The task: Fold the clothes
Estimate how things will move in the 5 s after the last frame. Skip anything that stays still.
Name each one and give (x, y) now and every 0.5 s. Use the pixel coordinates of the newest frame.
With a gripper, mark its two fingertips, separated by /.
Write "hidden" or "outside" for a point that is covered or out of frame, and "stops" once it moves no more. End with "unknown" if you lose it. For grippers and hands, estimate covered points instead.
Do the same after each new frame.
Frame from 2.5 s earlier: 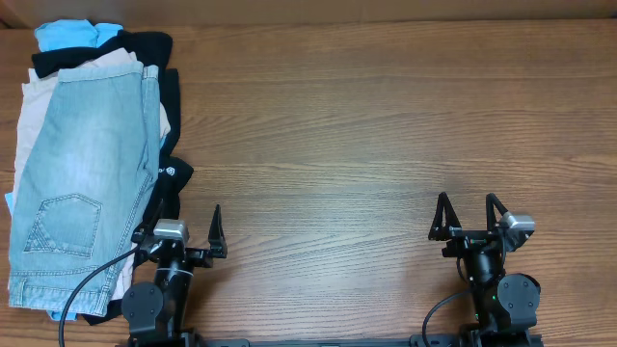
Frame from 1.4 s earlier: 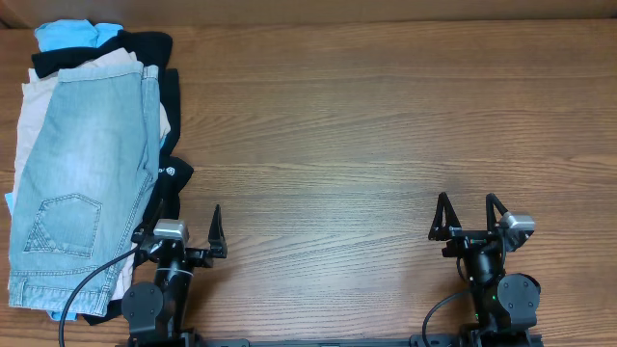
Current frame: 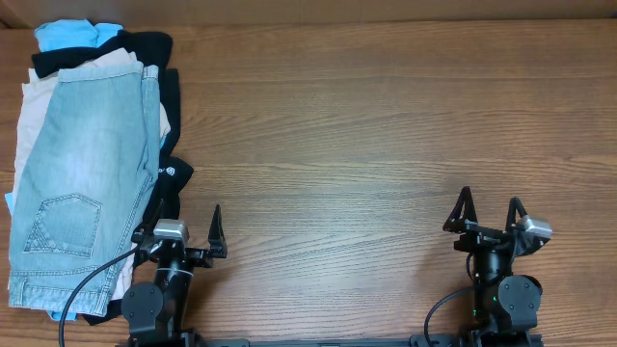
light blue denim shorts: (86, 189) (86, 189) (86, 189) (86, 189) (86, 189) (86, 188) (86, 187) (86, 187) (90, 176) (206, 103) (335, 86)
robot's left gripper: (166, 205)/(217, 209) (165, 205)/(216, 209) (155, 206)/(207, 206) (144, 165)/(199, 164) (152, 102)/(200, 98) (31, 140)/(81, 120) (20, 189)/(60, 166) (32, 190)/(50, 180) (50, 181)/(50, 181) (215, 67)/(216, 67) (359, 82)/(374, 93)
robot's right gripper: (465, 188)/(512, 200) (462, 190)/(503, 206) (461, 169)/(508, 180) (438, 63)/(490, 69) (416, 74)/(462, 78) (417, 89)/(462, 95) (417, 90)/(462, 97) (418, 85)/(463, 91) (419, 77)/(464, 83) (460, 77)/(499, 95) (486, 91)/(522, 114)

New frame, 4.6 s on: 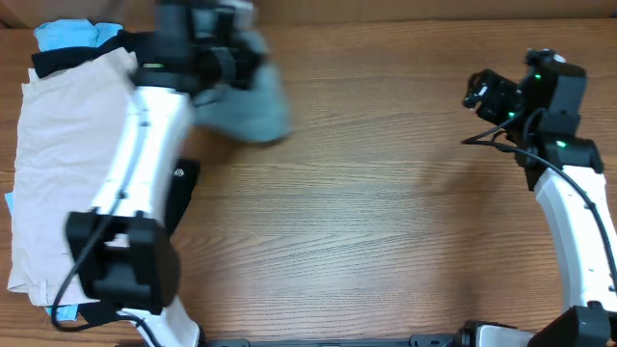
light blue denim shorts: (234, 85) (360, 86) (385, 87) (384, 88) (384, 89) (366, 115) (361, 117) (358, 119) (374, 126) (401, 136) (404, 137)
robot's left gripper: (264, 59)/(266, 60) (347, 81)/(370, 98) (318, 48)/(350, 69) (338, 69)/(363, 85) (349, 87)/(356, 92) (325, 147)/(333, 150) (369, 143)/(383, 156) (260, 50)/(301, 57) (245, 51)/(287, 56) (251, 61)/(292, 65) (242, 56)/(283, 60)
robot's right gripper: (471, 81)/(509, 100) (484, 91)/(520, 114) (447, 92)/(486, 106) (448, 95)/(487, 109) (448, 95)/(487, 109) (448, 96)/(487, 109) (447, 97)/(487, 110) (393, 119)/(429, 125) (382, 148)/(418, 154) (419, 132)/(457, 141) (352, 128)/(386, 124)

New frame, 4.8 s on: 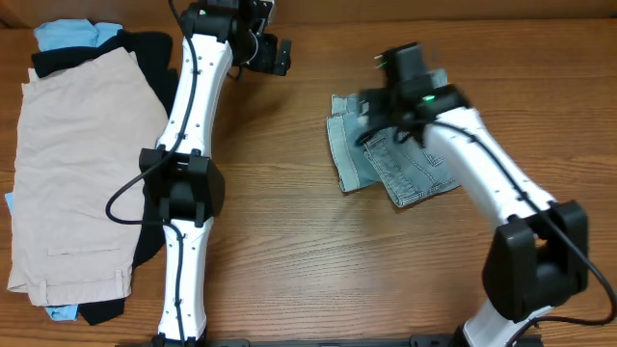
light blue denim shorts: (404, 137) (404, 137) (404, 137) (422, 140) (445, 144) (468, 149) (472, 152) (471, 152) (471, 152) (470, 154) (388, 150)
robot's left gripper: (247, 58)/(288, 62) (241, 57)/(283, 60) (241, 58)/(282, 61) (242, 58)/(282, 63) (260, 52)/(298, 66) (266, 44)/(304, 62) (256, 40)/(294, 57) (248, 39)/(286, 54) (248, 42)/(286, 56) (247, 41)/(286, 56) (220, 28)/(262, 38)
robot's right gripper: (361, 110)/(400, 107) (359, 145)/(389, 140) (381, 140)/(382, 140) (511, 66)/(513, 67) (579, 148)/(590, 158) (566, 124)/(598, 152) (504, 75)/(551, 89) (440, 109)/(475, 112) (446, 116)/(469, 116) (456, 122)/(456, 122) (391, 129)/(391, 129)

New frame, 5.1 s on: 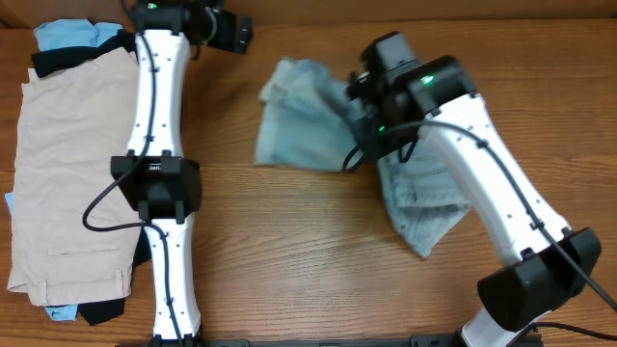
light blue denim shorts: (367, 148) (320, 200) (318, 202) (316, 204) (314, 206) (314, 206) (321, 190) (422, 102) stops
robot's left gripper: (207, 27)/(249, 35) (180, 34)/(223, 38) (181, 35)/(223, 39) (181, 35)/(223, 39) (181, 38)/(224, 42) (181, 42)/(224, 45) (182, 41)/(224, 44) (202, 36)/(244, 42) (255, 38)/(295, 54) (313, 100)/(344, 119) (329, 118)/(351, 142)
robot's right gripper: (372, 144)/(372, 144) (326, 197)/(347, 177) (364, 174)/(413, 162) (330, 230)/(371, 206) (328, 245)/(364, 220) (339, 232)/(340, 232) (394, 128)/(394, 128) (474, 67)/(513, 75) (446, 82)/(487, 92) (442, 91)/(482, 102) (442, 93)/(481, 104)

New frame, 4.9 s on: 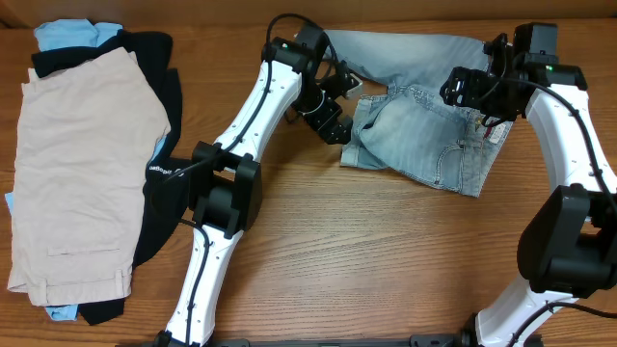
light blue denim shorts: (422, 106) (422, 106) (422, 106) (392, 110) (363, 115) (357, 116) (366, 120) (376, 127) (385, 135) (392, 141) (392, 141)
robot's left gripper: (325, 117)/(349, 140) (350, 133)/(366, 162) (350, 145)/(358, 159) (279, 142)/(281, 144) (265, 125)/(267, 126) (260, 122)/(262, 123) (224, 92)/(238, 97) (237, 93)/(267, 105) (242, 85)/(280, 101) (296, 87)/(326, 100) (296, 103)/(323, 114)
robot's right gripper: (441, 92)/(481, 104) (441, 93)/(481, 105) (441, 94)/(481, 106) (441, 107)/(477, 119) (378, 150)/(401, 153) (357, 178)/(378, 179) (397, 174)/(419, 183) (460, 161)/(486, 180) (427, 128)/(458, 141) (427, 126)/(460, 138) (428, 125)/(461, 137)

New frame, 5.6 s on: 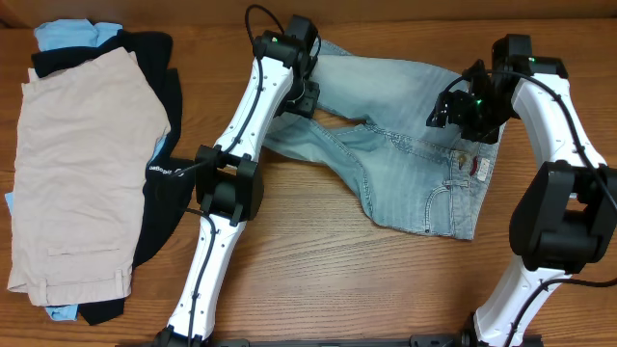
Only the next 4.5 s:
light blue denim shorts: (392, 141) (392, 141) (392, 141) (389, 143) (384, 146) (384, 146) (378, 143) (369, 137) stops
robot's left gripper: (287, 108)/(309, 112) (295, 117)/(295, 117) (283, 103)/(284, 103) (257, 166)/(257, 166) (212, 180)/(248, 184) (236, 156)/(266, 164) (227, 136)/(258, 146) (208, 87)/(250, 94) (228, 55)/(270, 67) (254, 45)/(290, 59)

